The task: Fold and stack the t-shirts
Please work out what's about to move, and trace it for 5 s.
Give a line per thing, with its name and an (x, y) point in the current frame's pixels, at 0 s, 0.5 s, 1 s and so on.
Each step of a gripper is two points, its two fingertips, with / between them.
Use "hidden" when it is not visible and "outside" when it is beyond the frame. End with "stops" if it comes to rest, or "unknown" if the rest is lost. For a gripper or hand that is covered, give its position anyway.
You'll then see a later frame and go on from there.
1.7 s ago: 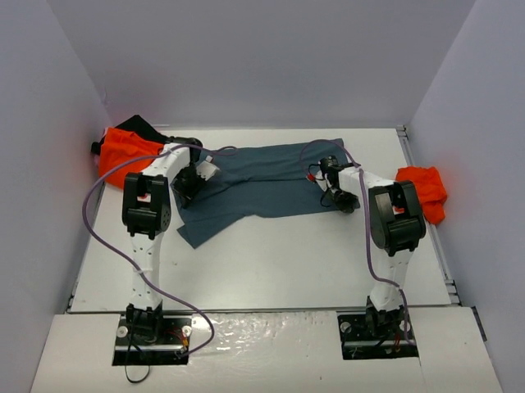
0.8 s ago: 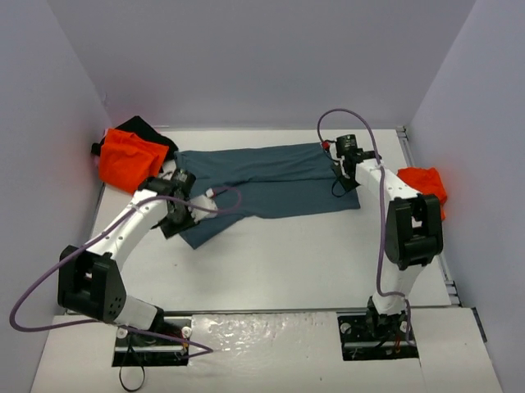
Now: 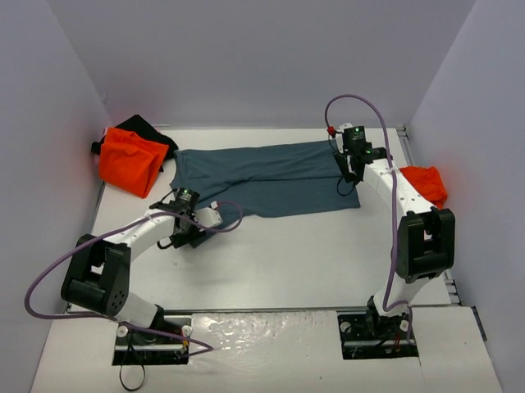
blue-grey t-shirt: (256, 184) (256, 184) (256, 184) (256, 184) (256, 184) (256, 185) (257, 188) (258, 189) (259, 191) (258, 194) (257, 196)
robot's left gripper: (173, 230)/(178, 241) (178, 220)/(183, 231) (181, 226)/(184, 235) (181, 231)/(184, 243) (182, 225)/(185, 237) (187, 231)/(187, 233) (187, 233)/(187, 234) (190, 236)/(190, 238) (200, 243)/(200, 244) (200, 250)/(201, 251) (199, 255)/(200, 256)
robot's right gripper: (353, 175)/(364, 170) (354, 176)/(365, 171) (351, 177)/(362, 172) (333, 184)/(341, 179) (334, 185)/(342, 180) (334, 185)/(342, 180) (330, 195)/(336, 192) (294, 206)/(297, 203) (266, 205)/(267, 203) (258, 207)/(259, 206) (272, 198)/(274, 195)

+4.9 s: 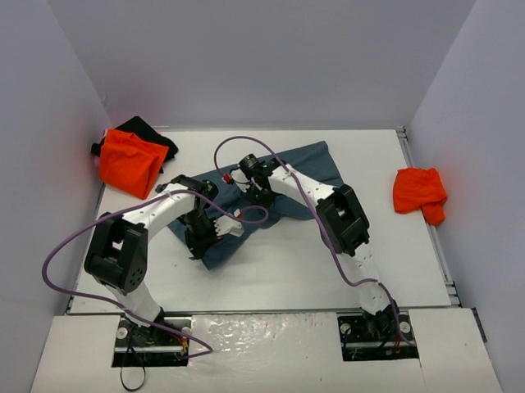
robot's left gripper: (199, 256)/(199, 258) (200, 252)/(200, 254) (198, 257)/(199, 260) (196, 267)/(197, 270) (186, 263)/(187, 272) (185, 263)/(185, 266) (197, 269)/(197, 270) (229, 254)/(229, 256) (249, 229)/(249, 231) (240, 228)/(240, 229) (234, 220)/(234, 234)
robot's right gripper: (265, 209)/(267, 206) (261, 175)/(264, 171) (232, 217)/(234, 214) (225, 222)/(226, 220) (227, 221)/(229, 219) (228, 220)/(230, 218) (228, 219)/(230, 217) (227, 220)/(229, 218) (226, 221)/(227, 219) (224, 223)/(228, 216) (233, 214)/(241, 204)

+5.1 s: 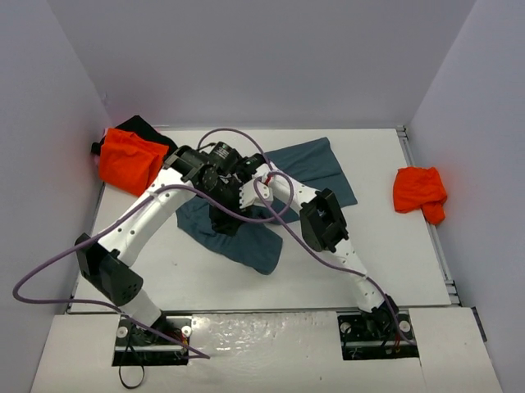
blue-grey t-shirt: (261, 201) (257, 198) (257, 197) (257, 197) (257, 197) (257, 197) (257, 197) (257, 197) (257, 197) (257, 197) (257, 191)
robot's left gripper: (232, 220)/(233, 235) (221, 239)/(220, 251) (253, 234)/(250, 242) (275, 241)/(271, 249) (274, 258)/(269, 266) (271, 267)/(266, 275) (271, 269)/(265, 276) (272, 270)/(266, 277) (272, 269)/(271, 270) (272, 256)/(272, 258) (262, 219)/(261, 220)
robot's right gripper: (235, 214)/(242, 204) (295, 156)/(309, 148) (306, 150)/(320, 142) (324, 153)/(339, 145) (334, 152)/(351, 145) (335, 153)/(352, 146) (334, 153)/(351, 146) (332, 157)/(349, 150) (330, 156)/(347, 149) (330, 159)/(347, 152) (339, 204)/(352, 192)

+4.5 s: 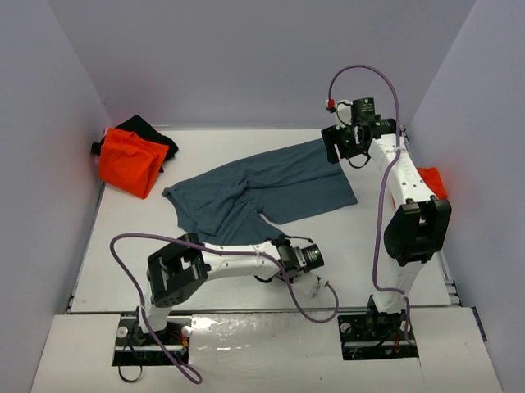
robot's left gripper: (272, 256)/(272, 258) (262, 219)/(261, 220) (255, 217)/(255, 218) (251, 215)/(251, 217) (249, 215)/(249, 216) (241, 205)/(241, 206) (227, 189)/(227, 190) (226, 188)/(227, 190) (225, 188)/(226, 189) (224, 188)/(224, 190) (213, 177)/(214, 179)
robot's right gripper: (330, 159)/(347, 152) (339, 204)/(352, 192) (356, 213)/(365, 197) (353, 216)/(359, 202) (350, 210)/(354, 201) (352, 207)/(352, 206) (351, 202)/(352, 201) (347, 207)/(353, 193) (349, 205)/(351, 198) (351, 203)/(351, 202) (353, 194)/(354, 193)

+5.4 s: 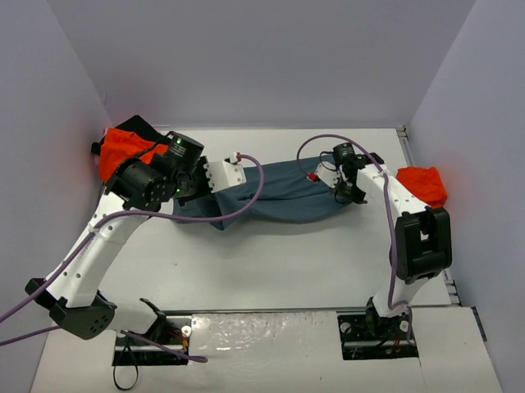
robot's left gripper: (196, 185)/(196, 187) (192, 182)/(193, 183) (189, 172)/(190, 173) (184, 163)/(184, 165) (185, 162)/(186, 163) (190, 161)/(191, 162) (188, 158)/(189, 159) (183, 159)/(184, 161) (181, 172)/(182, 173) (173, 171)/(182, 182) (194, 172)/(195, 173)
robot's right gripper: (360, 201)/(360, 199) (351, 177)/(351, 176) (341, 175)/(342, 173) (346, 164)/(347, 163) (340, 158)/(344, 152) (334, 154)/(345, 140) (343, 151)/(349, 144) (337, 169)/(341, 164) (335, 171)/(341, 164) (336, 168)/(340, 164) (345, 152)/(347, 151)

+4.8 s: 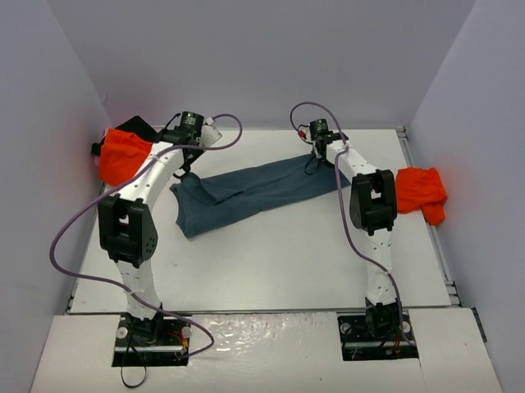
blue-grey t-shirt: (255, 191) (255, 191) (256, 191) (269, 192) (275, 196) (270, 205) (267, 210) stops
robot's left gripper: (177, 162)/(178, 163) (209, 186)/(209, 187) (209, 203)/(210, 204) (177, 215)/(178, 216) (173, 213)/(174, 214) (177, 189)/(178, 190) (198, 182)/(199, 183) (204, 193)/(205, 194) (203, 198)/(204, 199) (206, 196)/(207, 197) (209, 190)/(210, 191)
robot's right gripper: (341, 162)/(343, 161) (332, 157)/(334, 155) (330, 177)/(331, 175) (349, 178)/(351, 176) (361, 198)/(362, 196) (348, 225)/(349, 223) (336, 227)/(337, 225) (354, 169)/(355, 168) (352, 196)/(353, 195) (351, 191)/(352, 190) (321, 229)/(322, 228)

